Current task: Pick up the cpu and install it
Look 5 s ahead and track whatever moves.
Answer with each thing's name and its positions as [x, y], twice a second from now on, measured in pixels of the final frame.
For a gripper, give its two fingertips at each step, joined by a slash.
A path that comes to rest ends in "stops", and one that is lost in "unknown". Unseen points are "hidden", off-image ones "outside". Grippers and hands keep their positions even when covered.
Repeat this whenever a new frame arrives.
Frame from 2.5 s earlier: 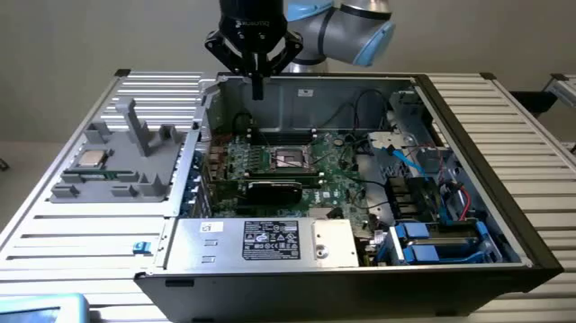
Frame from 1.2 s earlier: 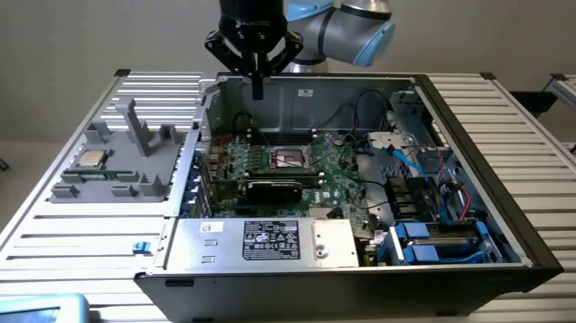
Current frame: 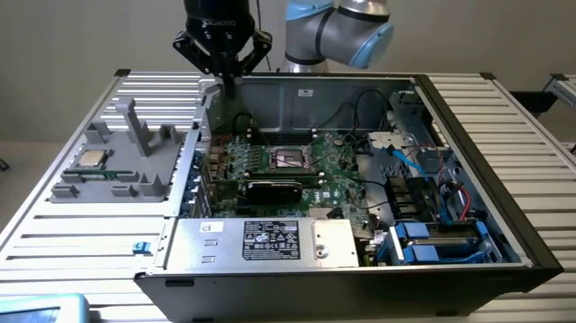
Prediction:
gripper: [234, 97]/[234, 97] [222, 97]/[221, 97] [209, 97]/[208, 97] [194, 97]/[193, 97] [180, 96]/[179, 96] [167, 97]/[167, 97] [154, 97]/[153, 97] [140, 97]/[139, 97] [125, 97]/[124, 97] [109, 97]/[109, 97] [94, 97]/[93, 97]

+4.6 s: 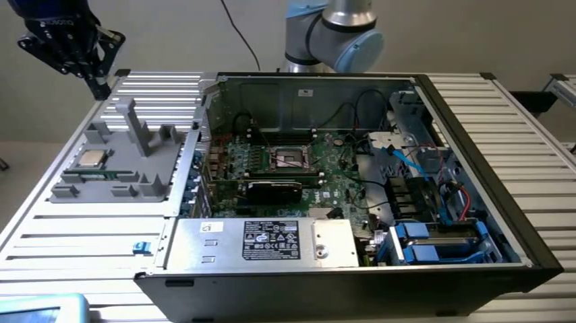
gripper: [106, 97]/[105, 97] [91, 97]/[90, 97] [76, 97]/[76, 97] [70, 95]/[69, 95] [63, 92]/[62, 92] [62, 89]/[61, 89] [57, 87]/[56, 87] [51, 85]/[50, 85] [45, 83]/[44, 83] [41, 81]/[40, 81] [38, 78]/[37, 78]

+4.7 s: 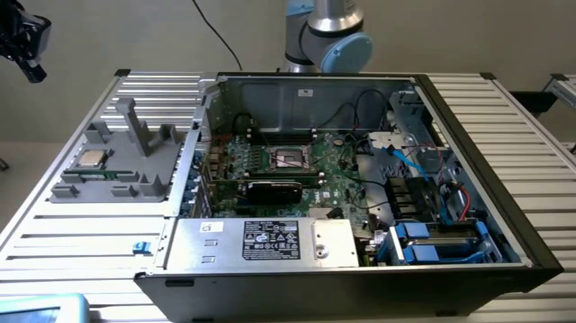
gripper: [40, 80]/[39, 80] [37, 78]/[36, 78] [37, 77]/[36, 77] [38, 76]/[37, 76] [39, 75]/[38, 75] [39, 75]/[38, 75] [39, 75]/[38, 75] [41, 75]/[35, 75] [47, 75]/[29, 75] [51, 74]/[22, 74] [57, 72]/[15, 72]

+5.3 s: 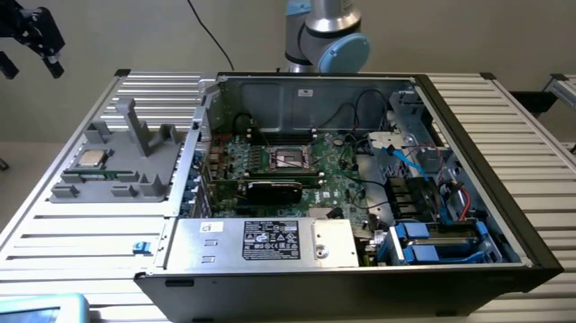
gripper: [57, 75]/[15, 75] [57, 80]/[16, 80] [57, 84]/[15, 84] [60, 89]/[18, 88] [63, 94]/[22, 93] [66, 98]/[26, 97] [68, 101]/[28, 100] [69, 102]/[29, 102] [68, 105]/[29, 105] [71, 109]/[31, 109] [74, 112]/[35, 112]

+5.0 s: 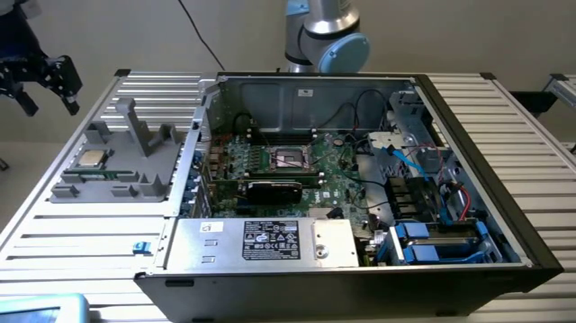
gripper: [74, 112]/[35, 112] [77, 115]/[38, 115] [79, 118]/[41, 119] [79, 119]/[42, 119] [83, 122]/[46, 123] [85, 126]/[48, 126] [88, 129]/[51, 129] [90, 132]/[54, 133] [91, 135]/[55, 135] [92, 138]/[56, 139] [94, 141]/[59, 142]

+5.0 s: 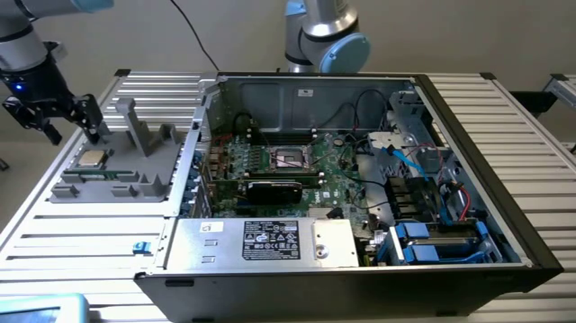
gripper: [94, 141]/[59, 142] [96, 145]/[62, 145] [98, 148]/[64, 148] [100, 151]/[67, 151] [103, 153]/[70, 154] [105, 154]/[71, 155] [105, 155]/[72, 155] [106, 156]/[72, 156] stops

